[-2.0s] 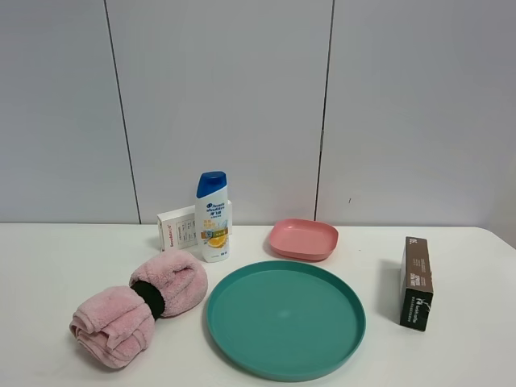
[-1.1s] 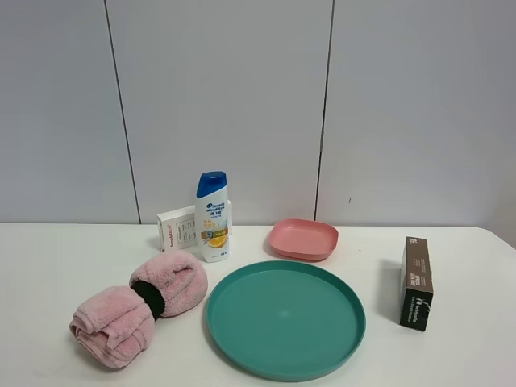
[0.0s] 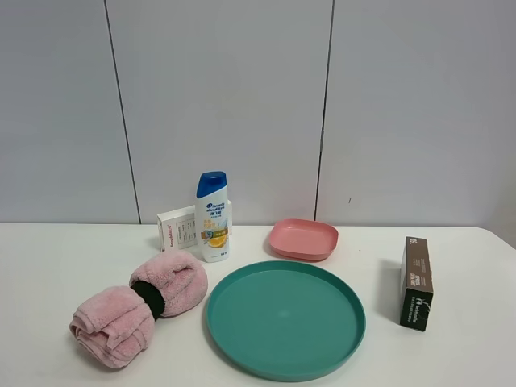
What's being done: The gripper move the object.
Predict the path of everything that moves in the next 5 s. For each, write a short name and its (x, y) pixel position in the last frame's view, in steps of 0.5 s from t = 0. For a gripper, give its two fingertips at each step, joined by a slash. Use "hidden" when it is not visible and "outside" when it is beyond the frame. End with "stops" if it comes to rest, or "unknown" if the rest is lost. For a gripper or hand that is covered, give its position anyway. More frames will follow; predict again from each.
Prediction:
black robot gripper: outside (4, 75)/(75, 68) (165, 104)/(229, 104) (266, 119)/(328, 125) (316, 137)/(387, 139) (360, 157)/(443, 153) (394, 183)/(481, 174) (397, 223)/(480, 223) (389, 248)/(461, 256) (391, 257)/(465, 265) (394, 267)/(461, 276)

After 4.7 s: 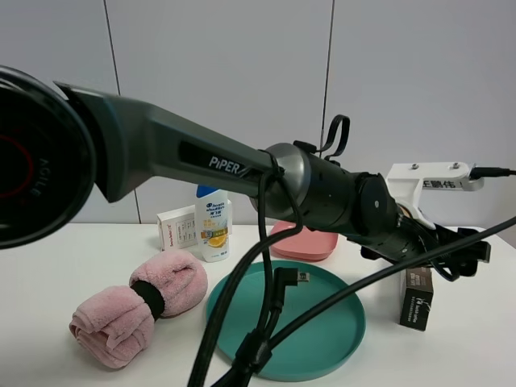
dark brown coffee box: (416, 284) (416, 284) (418, 277) (423, 260) (428, 244) (356, 206) (236, 83) (82, 67) (55, 188) (77, 240) (92, 259)
black robot gripper: (392, 260)/(466, 268) (395, 273)/(458, 281) (401, 271)/(451, 279) (411, 248)/(447, 255) (421, 226)/(443, 231) (348, 191)/(367, 197) (226, 67)/(243, 70) (72, 55)/(89, 58) (46, 174)/(65, 177) (69, 224)/(89, 227) (86, 243)/(106, 246)

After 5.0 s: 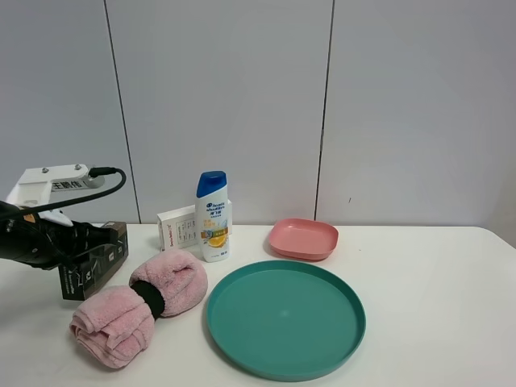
dark brown coffee box: (93, 260) (97, 264) (101, 267) stops
black robot gripper: (87, 244)/(107, 248) (77, 238)/(115, 240) (67, 231)/(122, 232) (6, 97)/(57, 102) outside outside outside outside outside outside outside

